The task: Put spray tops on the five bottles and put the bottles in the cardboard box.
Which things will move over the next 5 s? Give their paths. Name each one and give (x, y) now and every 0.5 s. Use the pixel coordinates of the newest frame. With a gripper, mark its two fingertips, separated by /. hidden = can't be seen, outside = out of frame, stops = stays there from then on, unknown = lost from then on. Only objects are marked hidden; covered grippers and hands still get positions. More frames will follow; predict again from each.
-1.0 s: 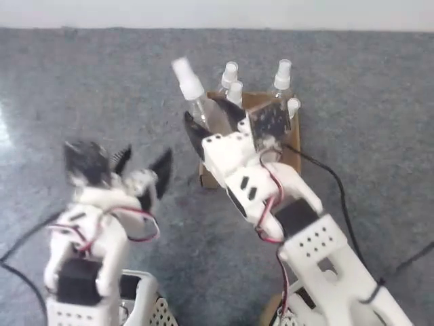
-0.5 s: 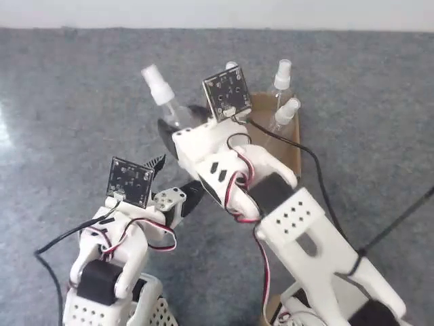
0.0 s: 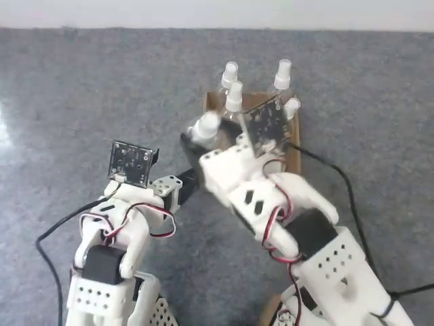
clear spray bottle: (203, 142) (231, 124) (233, 126) (228, 133) (227, 136) (227, 135) (227, 136) (228, 133) (230, 138) (231, 141) (233, 143)
left gripper: (159, 149)/(198, 168) (126, 164)/(157, 166) (120, 166)/(148, 165) stops
right gripper: (182, 133)/(216, 119) (213, 117)/(242, 107) (217, 120)/(245, 112) (214, 128)/(241, 122) (212, 132)/(239, 126) (212, 132)/(239, 126) (213, 133)/(240, 127) (214, 129)/(241, 124) (216, 134)/(243, 129) (216, 137)/(244, 132) (216, 137)/(249, 132)

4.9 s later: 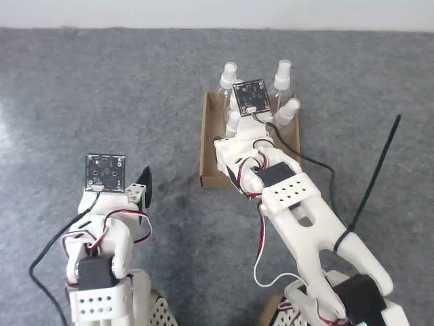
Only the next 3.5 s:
left gripper: (119, 167)/(148, 166) (119, 167)/(148, 166) (119, 167)/(148, 166) (116, 171)/(144, 168) (113, 174)/(141, 171) (113, 180)/(140, 177) (117, 189)/(133, 187) (119, 195)/(128, 193)
right gripper: (216, 137)/(248, 132) (217, 137)/(254, 131) (217, 126)/(253, 122) (246, 157)/(274, 152) (275, 187)/(296, 182) (294, 206)/(308, 202) (303, 217)/(313, 214) (308, 223)/(316, 221)

